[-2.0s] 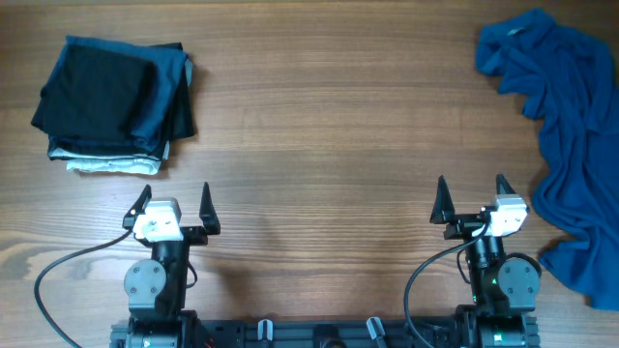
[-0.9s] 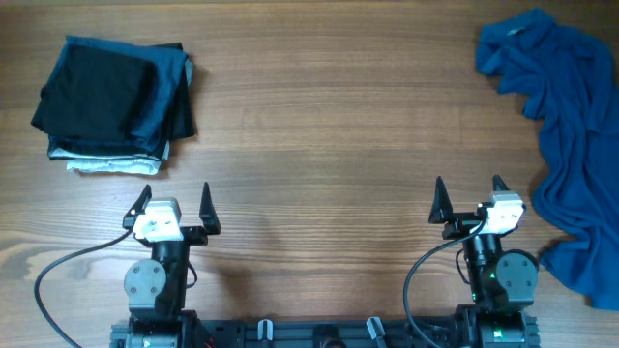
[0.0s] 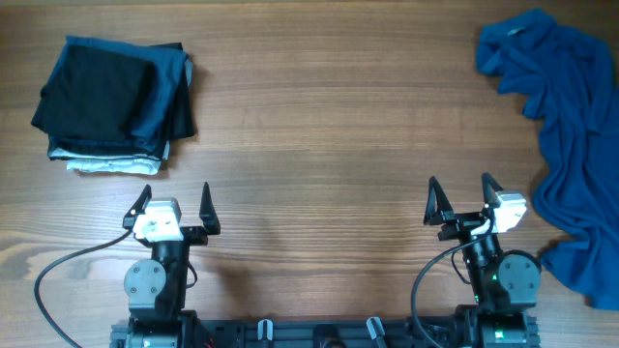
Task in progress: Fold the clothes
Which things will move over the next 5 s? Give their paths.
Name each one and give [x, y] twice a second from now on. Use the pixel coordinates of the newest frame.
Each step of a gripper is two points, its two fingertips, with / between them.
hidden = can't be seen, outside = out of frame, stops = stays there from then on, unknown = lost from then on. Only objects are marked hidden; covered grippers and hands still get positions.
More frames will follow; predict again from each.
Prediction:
blue polo shirt: [580, 153] [580, 153] [580, 153] [580, 153] [580, 153] [580, 152] [570, 149] [548, 142] [545, 142] [466, 143] [420, 151]
robot's right gripper: [433, 180]/[480, 175] [491, 101]/[555, 108] [476, 57]/[524, 63] [480, 72]/[512, 80] [481, 82]/[508, 89] [485, 87]/[486, 87] [428, 85]/[429, 85] [364, 95]/[364, 95] [353, 89]/[354, 89] [250, 125]/[251, 125] [199, 159]/[205, 157]

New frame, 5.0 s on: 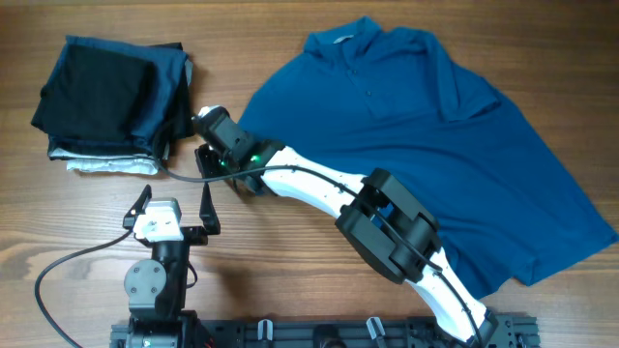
robot's left gripper: [149, 187]/[202, 184] [149, 187]/[202, 184] [143, 187]/[198, 183] [171, 172]/[226, 186] [203, 179]/[250, 201] [208, 187]/[252, 209] stops
robot's right gripper: [199, 159]/[205, 157] [228, 125]/[262, 115] [404, 84]/[451, 93] [466, 91]/[491, 97] [466, 82]/[479, 82] [448, 97]/[463, 95] [438, 108]/[453, 107] [441, 112]/[460, 112] [448, 115]/[449, 115] [467, 98]/[467, 98] [482, 69]/[482, 68]

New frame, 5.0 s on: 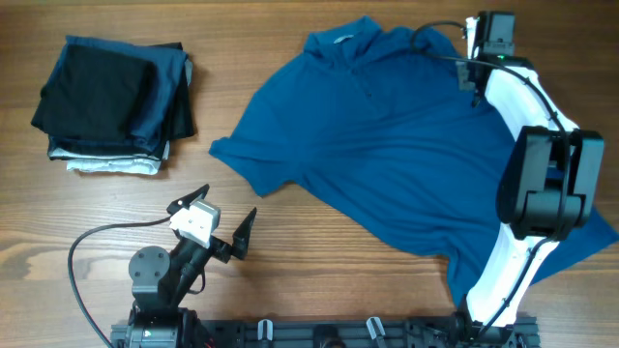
robot's left gripper: [208, 187]/[252, 209] [208, 187]/[252, 209] [208, 187]/[252, 209] [208, 187]/[252, 209] [208, 187]/[252, 209] [208, 187]/[252, 209] [205, 187]/[250, 207] [197, 177]/[244, 197] [193, 121]/[242, 134] [245, 144]/[245, 144] [234, 153]/[234, 153]
robot's right gripper: [482, 69]/[482, 68] [507, 41]/[508, 41] [519, 33]/[519, 33] [522, 26]/[567, 33] [520, 57]/[521, 57] [521, 76]/[523, 76] [546, 61]/[556, 65] [555, 42]/[600, 62] stops

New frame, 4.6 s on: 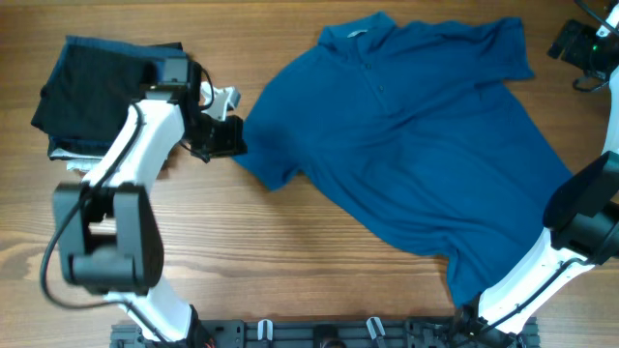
blue polo shirt: [428, 145] [428, 145] [428, 145] [428, 145] [428, 145] [424, 147] [419, 148] [414, 150] [410, 150] [406, 150] [399, 149]
robot's left gripper: [246, 152]/[246, 152] [226, 156]/[226, 156] [217, 153]/[217, 153] [231, 139]/[231, 139] [244, 142]/[244, 142] [223, 154]/[223, 154] [221, 145]/[221, 145] [269, 45]/[269, 45] [276, 76]/[276, 76] [273, 92]/[273, 92] [225, 108]/[225, 108]

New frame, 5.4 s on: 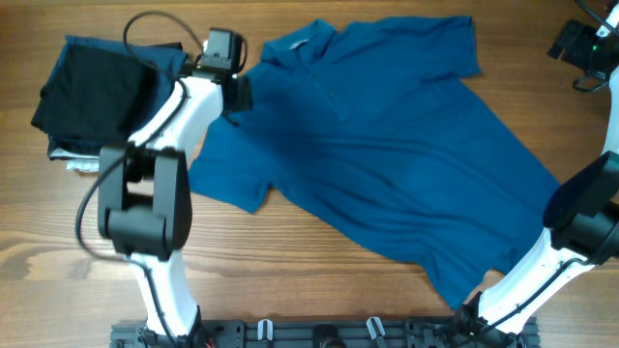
blue polo shirt: [384, 148] [384, 148] [384, 148] [384, 148] [386, 148] [396, 147] [405, 146] [407, 146] stops
robot's left gripper: [231, 97]/[231, 97] [267, 78]/[267, 78] [266, 91]/[270, 91] [265, 95]/[269, 95] [265, 95]/[269, 95] [265, 95]/[269, 95] [272, 92]/[273, 92] [281, 59]/[281, 59] [262, 33]/[273, 33] [267, 41]/[286, 40] [270, 60]/[288, 59]
robot's right gripper: [556, 42]/[601, 63] [556, 42]/[601, 63] [536, 70]/[576, 92] [544, 151]/[545, 151] [530, 177]/[530, 178] [549, 151]/[549, 151] [562, 118]/[562, 118] [583, 78]/[594, 85] [568, 52]/[607, 79] stops

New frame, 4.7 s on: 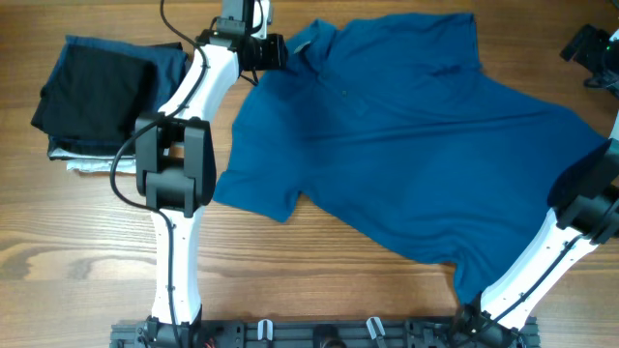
blue polo shirt: [411, 146] [411, 146] [411, 146] [400, 144] [376, 141] [373, 141] [373, 141] [373, 141] [369, 139] stops
robot's left gripper: [269, 55]/[288, 54] [270, 61]/[289, 60] [273, 66]/[280, 66] [254, 73]/[256, 73] [205, 89]/[212, 86] [200, 31]/[220, 23] [267, 12]/[283, 12] [276, 37]/[285, 38] [256, 44]/[263, 44] [245, 39]/[261, 39] [207, 11]/[264, 5]

